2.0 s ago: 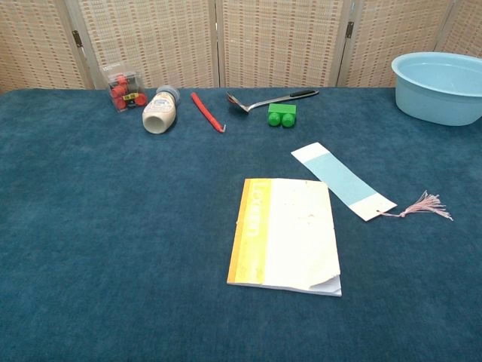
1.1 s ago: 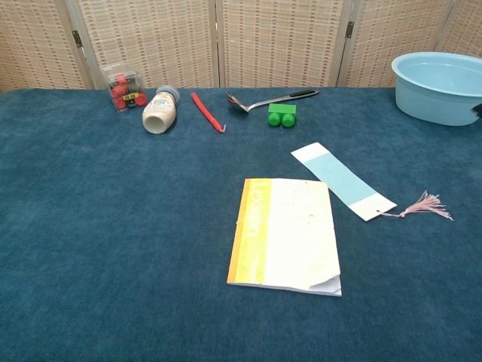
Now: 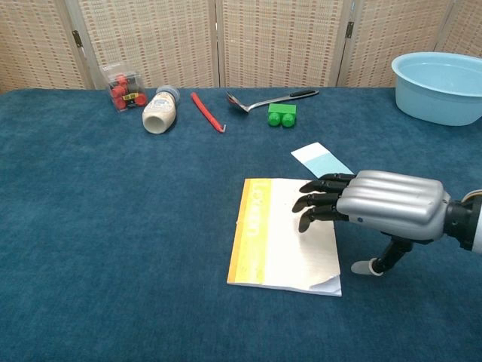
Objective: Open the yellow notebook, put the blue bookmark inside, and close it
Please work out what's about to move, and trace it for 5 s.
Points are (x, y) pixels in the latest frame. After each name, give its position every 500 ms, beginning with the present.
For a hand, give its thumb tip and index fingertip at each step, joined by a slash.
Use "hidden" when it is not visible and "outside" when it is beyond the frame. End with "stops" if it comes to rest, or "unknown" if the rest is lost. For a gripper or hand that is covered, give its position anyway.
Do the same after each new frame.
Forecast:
yellow notebook: (286, 234) (286, 234) (277, 230) (264, 223) (253, 218) (246, 213) (264, 215) (310, 227) (309, 233) (296, 236) (279, 238)
right robot hand: (352, 268)/(301, 231) (341, 264)/(291, 232) (330, 260)/(284, 234) (314, 251)/(279, 236) (298, 241)/(279, 234) (282, 228)/(279, 225) (304, 218)/(300, 216) (356, 210)/(352, 208) (285, 199)/(281, 200) (224, 205)/(221, 207) (189, 234)/(186, 236)

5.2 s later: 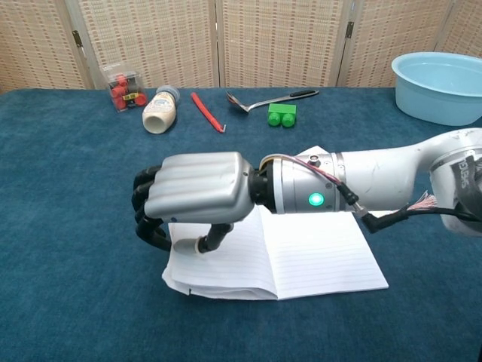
blue bookmark with pink tassel: (356, 186) (356, 186) (356, 186) (356, 186) (356, 186) (356, 186) (356, 183) (362, 179) (366, 177) stops
right robot hand: (175, 246)/(172, 248) (182, 249)/(130, 238) (204, 201)/(126, 155) (310, 172)/(269, 130) (369, 194)/(330, 141) (372, 216)/(325, 152) (379, 215)/(334, 153) (408, 193)/(366, 133) (409, 179)/(371, 123) (380, 182)/(347, 129) (364, 185)/(334, 135)

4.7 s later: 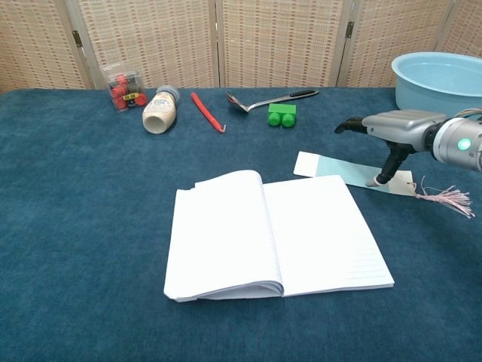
blue bookmark with pink tassel: (366, 177) (366, 176) (369, 172) (374, 168) (374, 168) (375, 169) (374, 170) (376, 167) (350, 131) (308, 98) (272, 84)
right robot hand: (367, 184)/(336, 132) (362, 185)/(333, 136) (365, 183)/(337, 136) (372, 177)/(345, 139) (376, 176)/(348, 146) (375, 178)/(351, 153) (374, 179)/(350, 155) (375, 176)/(351, 152) (353, 143)/(329, 115) (316, 113)/(293, 79) (285, 101)/(261, 64)

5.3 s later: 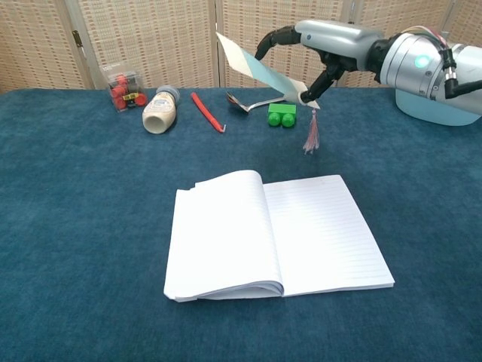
blue bookmark with pink tassel: (267, 79) (272, 148) (294, 195) (303, 226) (313, 231) (311, 231) (311, 232) (311, 232) (311, 232) (310, 232) (305, 232)
right robot hand: (285, 97)/(256, 60) (298, 158)/(252, 134) (318, 194)/(266, 189) (329, 219)/(277, 221) (337, 221)/(286, 226) (335, 214)/(275, 213) (340, 195)/(281, 187) (362, 182)/(318, 173) (377, 187)/(339, 177) (368, 195)/(330, 184) (351, 195)/(315, 185)

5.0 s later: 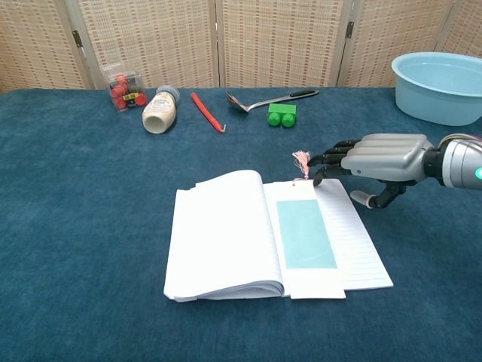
right robot hand: (351, 195)/(315, 185) (343, 192)/(306, 183) (340, 202)/(294, 171) (327, 241)/(266, 177) (320, 279)/(250, 200) (320, 299)/(246, 219) (316, 303)/(242, 225) (308, 300)/(235, 224) (318, 288)/(244, 211) (377, 240)/(314, 157) (464, 192)/(429, 107)

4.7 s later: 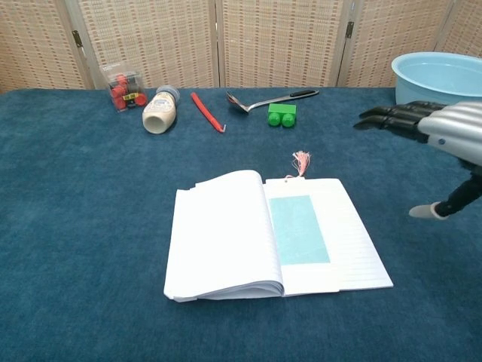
yellow notebook: (273, 237) (273, 237) (273, 237) (273, 237) (273, 237) (273, 237) (275, 235) (278, 231) (292, 227) (317, 225) (329, 226)
right robot hand: (410, 213)/(355, 127) (480, 185)/(453, 101) outside outside outside outside outside outside outside outside outside
left robot hand: outside (14, 189)/(31, 115) (82, 232)/(132, 161) (131, 263)/(197, 194) (154, 281)/(222, 213) (167, 289)/(234, 222) (179, 288)/(244, 219) (191, 267)/(250, 188) (220, 231)/(268, 142) (278, 210)/(321, 117) (296, 197)/(334, 106)

